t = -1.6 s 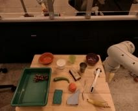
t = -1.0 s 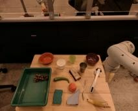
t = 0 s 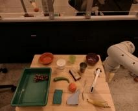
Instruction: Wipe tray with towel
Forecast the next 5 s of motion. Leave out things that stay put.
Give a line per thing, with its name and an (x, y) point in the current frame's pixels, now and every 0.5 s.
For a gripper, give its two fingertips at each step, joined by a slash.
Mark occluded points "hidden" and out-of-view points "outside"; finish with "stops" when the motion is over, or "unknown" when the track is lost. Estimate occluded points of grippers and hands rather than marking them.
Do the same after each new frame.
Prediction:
robot's right gripper: (107, 81)/(103, 65) (107, 81)/(103, 65) (104, 84)/(102, 68) (98, 89)/(95, 72) (93, 93)/(89, 76) (93, 93)/(89, 76) (90, 98)/(87, 80) (86, 103)/(84, 85) (82, 106)/(80, 88) (81, 109)/(78, 91) (80, 110)/(76, 93)

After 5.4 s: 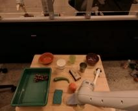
grey towel: (73, 99) (73, 99) (73, 100) (73, 101) (72, 101) (70, 101) (68, 101) (59, 101) (52, 100) (44, 101) (41, 102)
robot's right gripper: (79, 110)/(75, 93) (79, 109)/(75, 94) (78, 103)/(77, 98) (79, 100)/(78, 99) (77, 100)/(76, 99) (75, 100)/(75, 99) (75, 100)/(75, 99) (64, 100)/(64, 99) (59, 97)/(58, 96) (50, 98)/(49, 97) (48, 99)/(47, 98)

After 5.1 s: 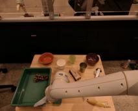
grey towel: (41, 102) (36, 101) (30, 100) (26, 99) (30, 97) (31, 97) (32, 96) (33, 96) (31, 97) (28, 98) (34, 95)
robot's right gripper: (48, 99)/(47, 98) (43, 97)/(43, 96) (34, 96)/(34, 95) (32, 95)/(31, 94) (36, 94)/(35, 93) (37, 94)/(36, 93) (37, 93)/(37, 93) (37, 93)/(37, 92) (36, 91)/(36, 90) (33, 94)/(32, 93) (39, 92)/(39, 91)

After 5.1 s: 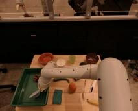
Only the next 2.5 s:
grey towel: (35, 94) (30, 94) (27, 97) (28, 98) (28, 97) (29, 95)
robot's right gripper: (40, 91)/(39, 90) (36, 89)/(35, 89) (29, 94)/(29, 93) (38, 93)/(37, 93) (42, 91)/(42, 90) (34, 91)/(34, 90)

